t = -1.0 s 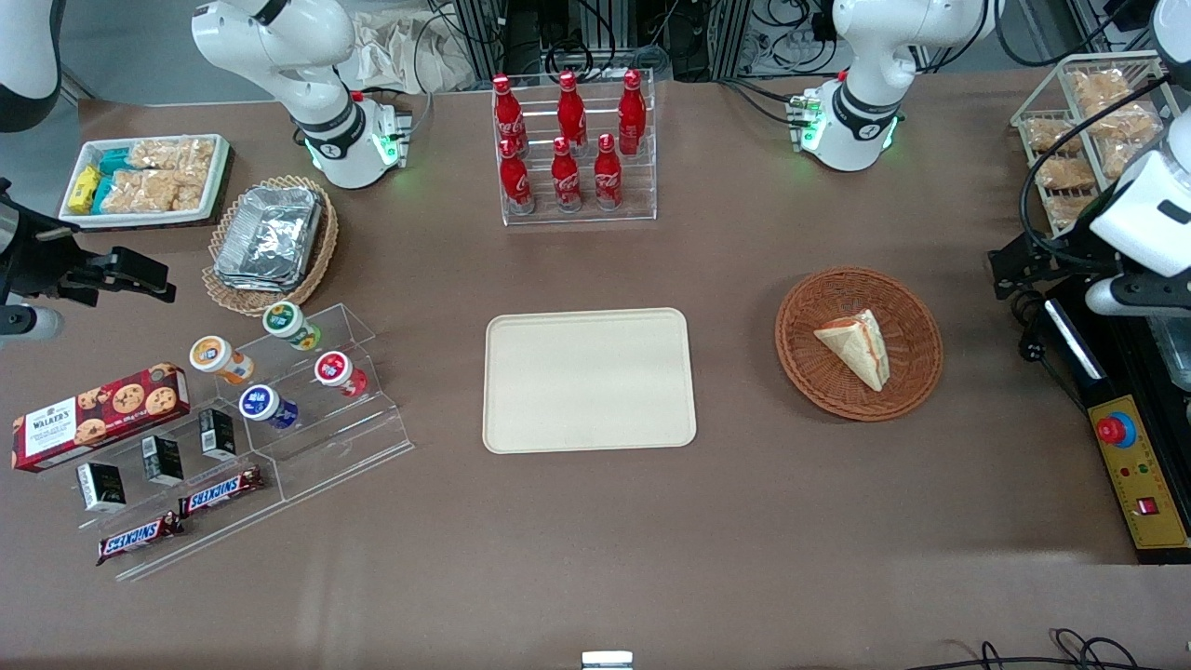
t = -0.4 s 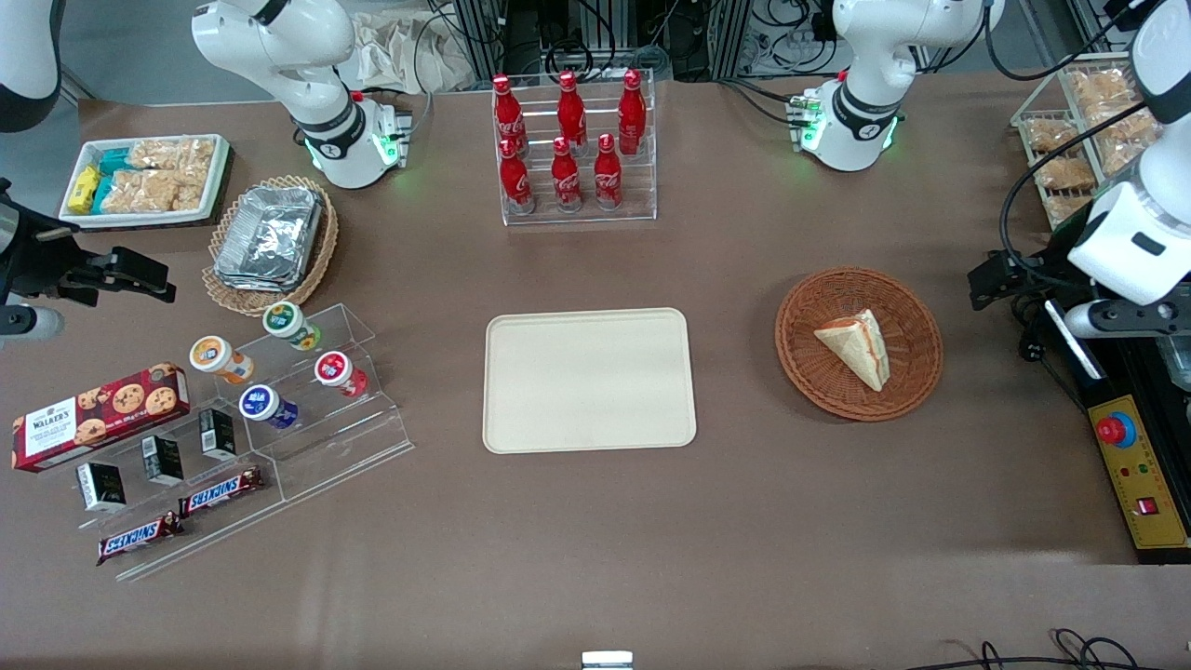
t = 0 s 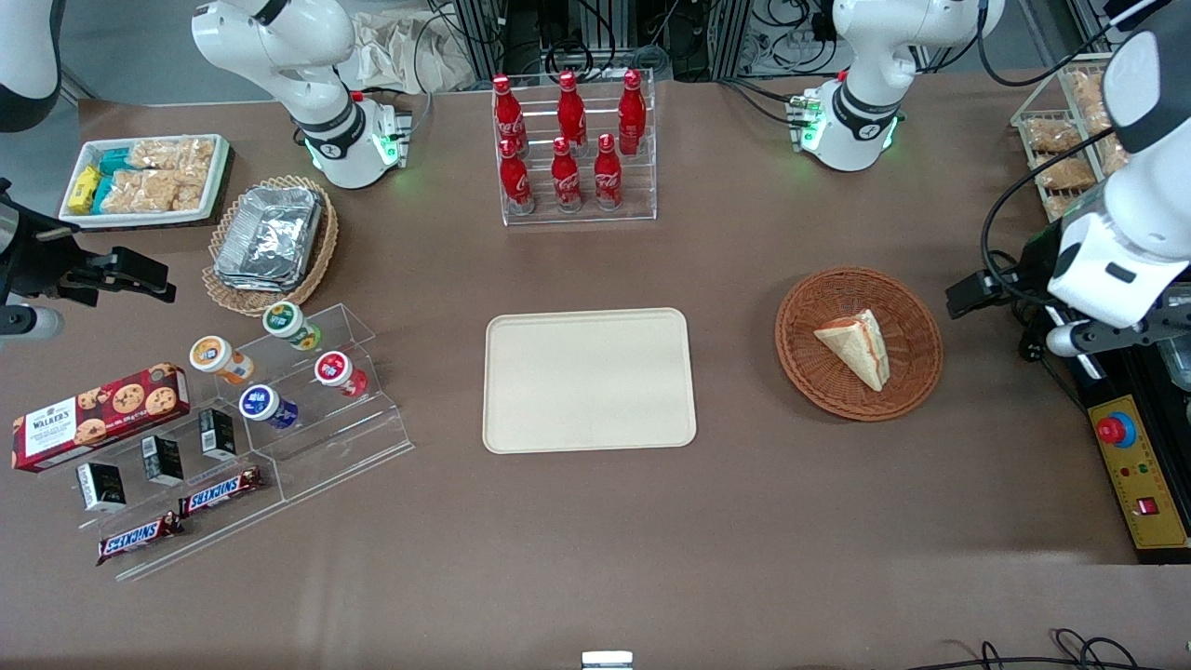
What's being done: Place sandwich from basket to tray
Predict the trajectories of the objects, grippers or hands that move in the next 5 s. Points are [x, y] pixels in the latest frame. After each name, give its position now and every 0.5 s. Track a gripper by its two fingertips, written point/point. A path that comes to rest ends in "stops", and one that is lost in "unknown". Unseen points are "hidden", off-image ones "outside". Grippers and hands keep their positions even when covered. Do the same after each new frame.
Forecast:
triangular sandwich: [858, 346] [858, 346] [858, 346] [858, 346] [858, 346] [863, 351] [884, 352] [902, 342] [795, 344] [711, 360] [688, 372]
gripper: [951, 315]/[1019, 301] [894, 340]/[941, 308] [876, 335]/[916, 303] [862, 355]/[894, 321] [849, 353]/[878, 322] [854, 353]/[868, 340] [877, 347]/[887, 340] [902, 333]/[916, 326] [775, 320]/[791, 317] [692, 344]/[706, 343] [668, 368]/[681, 369]

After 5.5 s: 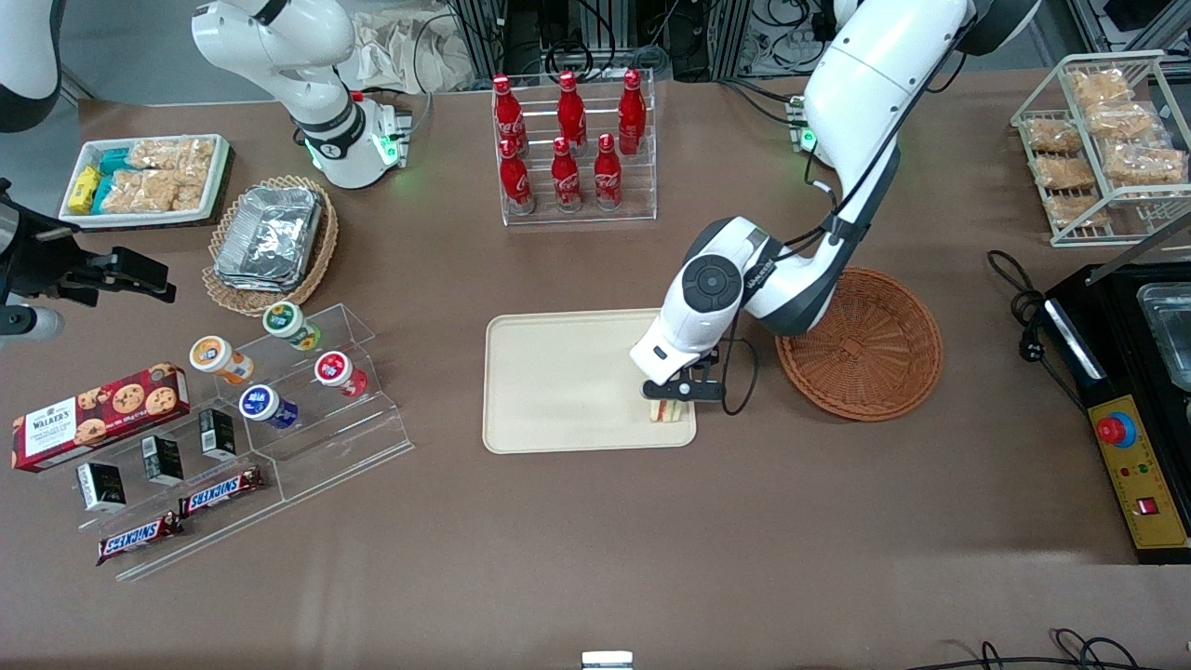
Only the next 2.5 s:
gripper: [661, 369]/[674, 369] [655, 371]/[680, 372] [641, 396]/[694, 394] [798, 394]/[859, 368] [893, 349]/[967, 338] [970, 298]/[1043, 298]

